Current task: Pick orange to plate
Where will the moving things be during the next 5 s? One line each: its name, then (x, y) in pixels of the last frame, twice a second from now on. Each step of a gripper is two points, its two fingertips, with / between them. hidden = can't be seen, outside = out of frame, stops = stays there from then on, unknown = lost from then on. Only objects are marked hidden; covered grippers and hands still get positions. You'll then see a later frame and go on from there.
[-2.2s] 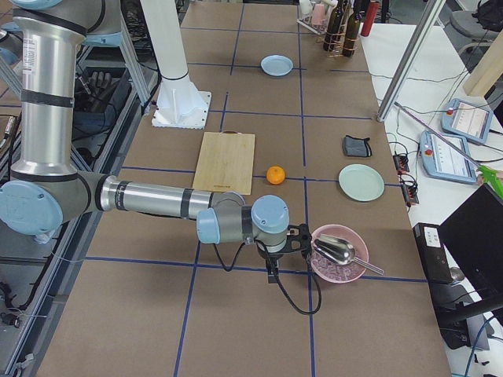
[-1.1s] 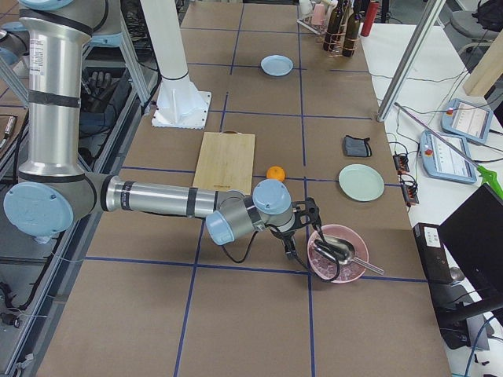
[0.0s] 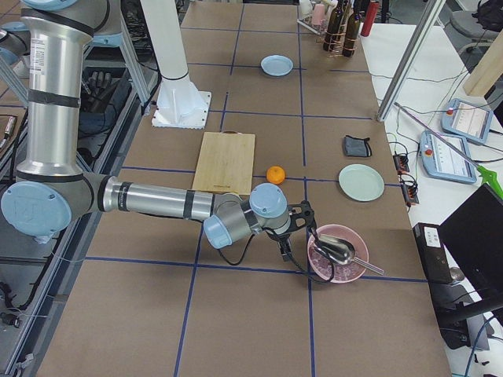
light blue plate: (277, 65) (277, 65) (277, 65) (277, 65) (279, 66) (284, 69) (291, 73) (284, 91) (277, 109) stops
robot's left gripper: (292, 3)/(286, 8) (285, 28)/(283, 32) (280, 46)/(280, 49) (281, 56)/(282, 59) (282, 58)/(282, 58) (282, 56)/(282, 56) (292, 64)/(292, 65) (287, 86)/(287, 86) (279, 97)/(279, 97) (276, 98)/(276, 99) (280, 82)/(278, 88)

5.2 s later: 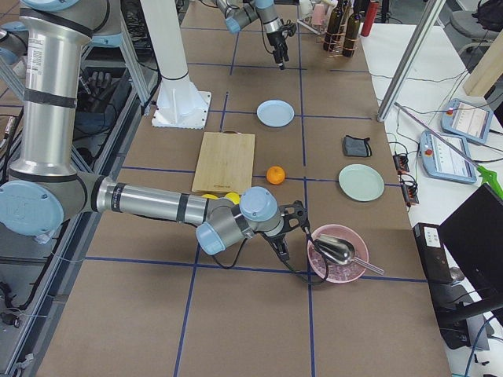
orange: (275, 175) (275, 175) (275, 175) (275, 175) (275, 175) (275, 175) (275, 175) (275, 175) (277, 166) (282, 138) (286, 113)
robot's left gripper: (286, 65)/(283, 73) (298, 24)/(293, 31) outside outside stops
robot's right gripper: (278, 229)/(285, 254) (288, 205)/(298, 229) (290, 174)/(298, 196) (284, 169)/(290, 188) (282, 165)/(285, 182) (280, 159)/(283, 175) (277, 161)/(281, 177) (276, 166)/(279, 181) (275, 169)/(278, 181) (284, 140)/(286, 151) (287, 108)/(286, 119)

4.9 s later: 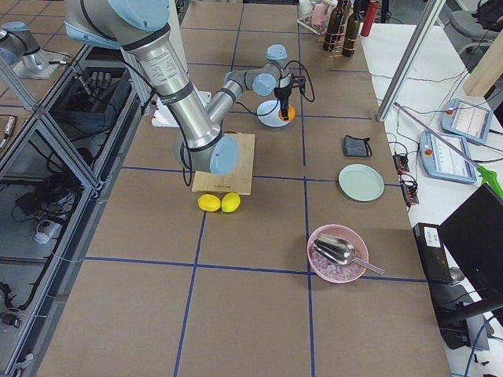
orange: (287, 113) (282, 112) (278, 112) stops
robot's right gripper: (287, 110)/(287, 121) (281, 105)/(280, 115) (278, 107)/(276, 117) (283, 97)/(282, 109) (301, 104)/(304, 118) (310, 145)/(319, 162) (294, 205)/(304, 227) (267, 239)/(270, 266) (266, 241)/(268, 268) stops

